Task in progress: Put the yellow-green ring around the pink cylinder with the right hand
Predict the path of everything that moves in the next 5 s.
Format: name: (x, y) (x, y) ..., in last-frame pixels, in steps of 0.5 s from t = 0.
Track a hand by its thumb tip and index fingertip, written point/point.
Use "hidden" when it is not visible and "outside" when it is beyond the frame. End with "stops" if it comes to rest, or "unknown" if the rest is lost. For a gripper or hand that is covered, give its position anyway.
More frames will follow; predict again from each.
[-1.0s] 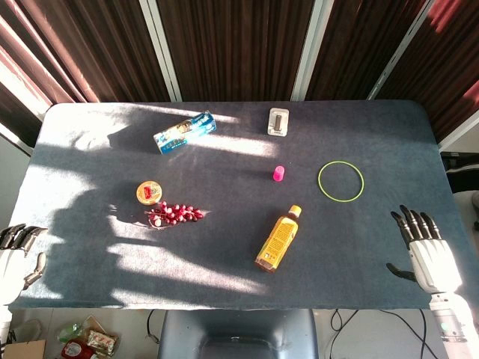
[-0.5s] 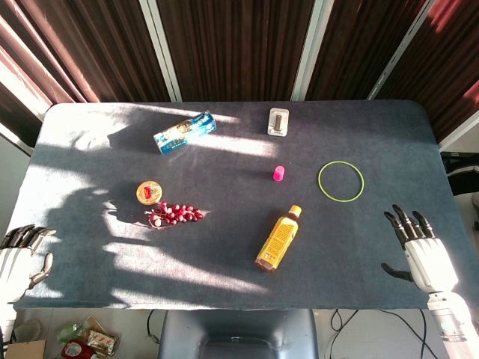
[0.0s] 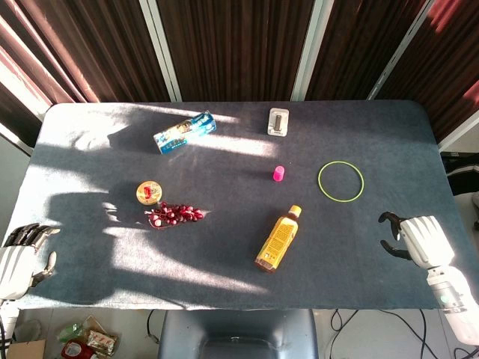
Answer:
yellow-green ring: (341, 182) (341, 182) (341, 182) (341, 182) (341, 182) (341, 182) (341, 182) (341, 182) (351, 179) (347, 175) (316, 170)
left robot hand: (54, 253)/(60, 230) (54, 253)/(60, 229) (55, 253)/(62, 230) (58, 254)/(65, 230) (60, 255)/(67, 231) stops
right robot hand: (382, 242)/(379, 221) (371, 216)/(368, 205) (364, 207)/(362, 194) (360, 206)/(357, 193) (355, 208)/(353, 195) (352, 208)/(351, 195) (350, 206)/(350, 194) (348, 203)/(348, 194) (350, 202)/(350, 196) (341, 200)/(342, 195) (315, 196)/(315, 191)

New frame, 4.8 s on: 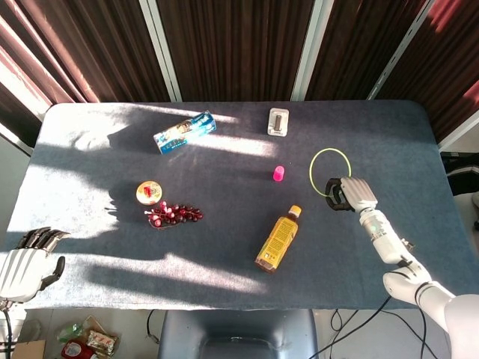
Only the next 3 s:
yellow-green ring: (330, 173) (295, 167) (283, 168) (280, 170) (285, 172) (290, 174) (290, 174)
right robot hand: (327, 198)/(327, 194) (297, 192)/(296, 187) (286, 193)/(285, 187) (281, 194)/(281, 190) (281, 197)/(280, 187) (288, 203)/(285, 185) (315, 218)/(311, 187)

